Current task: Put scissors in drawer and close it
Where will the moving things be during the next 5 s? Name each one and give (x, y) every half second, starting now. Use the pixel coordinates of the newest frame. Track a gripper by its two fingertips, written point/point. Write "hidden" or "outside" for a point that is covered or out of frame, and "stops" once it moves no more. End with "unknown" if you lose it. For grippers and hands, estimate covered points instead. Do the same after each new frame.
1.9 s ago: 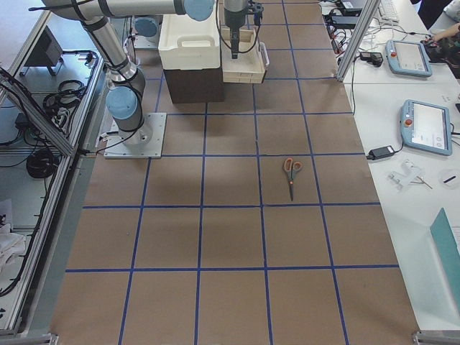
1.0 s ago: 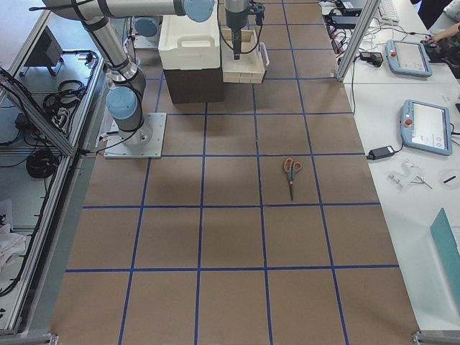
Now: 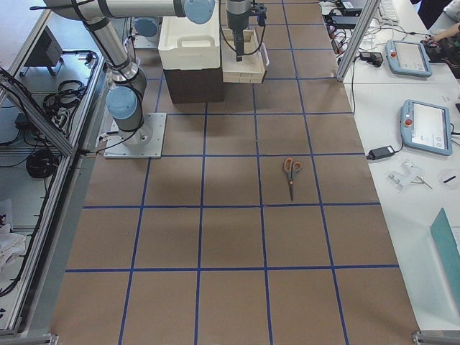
robot's right gripper: (237, 45)/(239, 60) (238, 48)/(241, 63) (245, 70)/(256, 84) (253, 98)/(271, 109) (263, 133)/(284, 141) (271, 155)/(293, 161) (275, 167)/(296, 170) (281, 174)/(302, 175) (284, 177)/(305, 178) (280, 177)/(300, 178) (280, 178)/(298, 179)

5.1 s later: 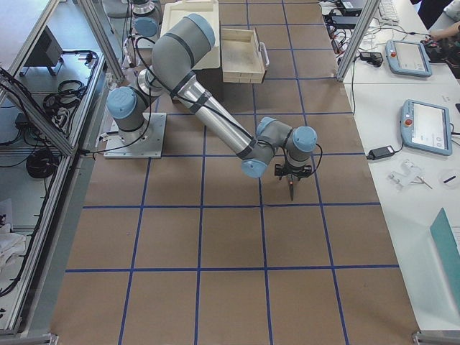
orange-handled scissors: (292, 174) (290, 174) (291, 169) (286, 138) (280, 100) (268, 67) (258, 56) (248, 52) (245, 53) (244, 55) (243, 57)
robot's right gripper: (280, 178)/(297, 179) (285, 179)/(292, 179) (287, 174)/(294, 175) (287, 150)/(294, 150) (277, 104)/(284, 104) (264, 72)/(271, 72) (248, 48)/(254, 48) (242, 51)/(248, 50) (240, 54)/(246, 54) (238, 53)/(249, 53) (236, 38)/(254, 41)

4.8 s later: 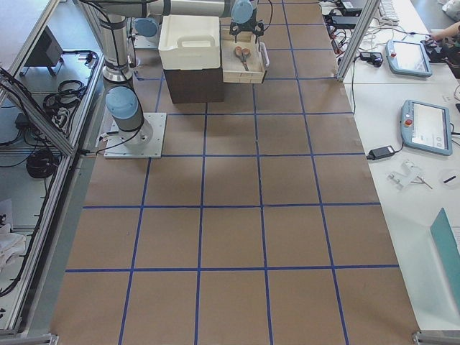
robot's left gripper: outside outside outside/(256, 0) (264, 9)/(265, 17) (277, 25)/(280, 34) (280, 40)/(283, 50) (275, 51)/(278, 61) (269, 58)/(272, 69) (263, 63)/(266, 74) (260, 63)/(262, 73) (257, 60)/(260, 70)
robot's right gripper: (237, 43)/(254, 44) (241, 35)/(256, 43) (254, 47)/(264, 60) (251, 54)/(257, 69) (251, 52)/(253, 67) (249, 49)/(250, 63) (248, 48)/(249, 62) (248, 49)/(249, 63) (247, 49)/(248, 63) stops

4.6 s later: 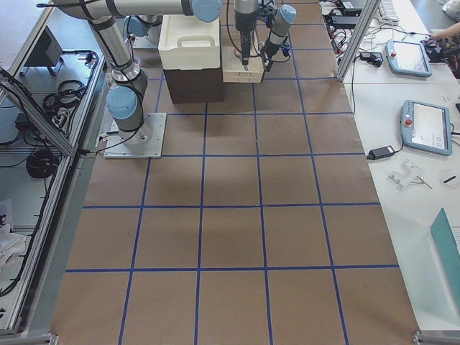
orange-handled scissors: (243, 57) (241, 56) (240, 55) (237, 55) (231, 56) hidden hidden hidden hidden hidden hidden
wooden drawer with white handle: (243, 55) (241, 55) (240, 54) (236, 54) (231, 55) (223, 54) (215, 54) (206, 53) stops
robot's left gripper: (259, 62)/(262, 73) (257, 59)/(260, 70) (257, 57)/(261, 67) (256, 56)/(259, 67) (252, 54)/(255, 65) (246, 51)/(248, 62) (234, 49)/(235, 61) (228, 46)/(228, 58) (237, 41)/(238, 53) (250, 18)/(252, 29) outside/(249, 5)

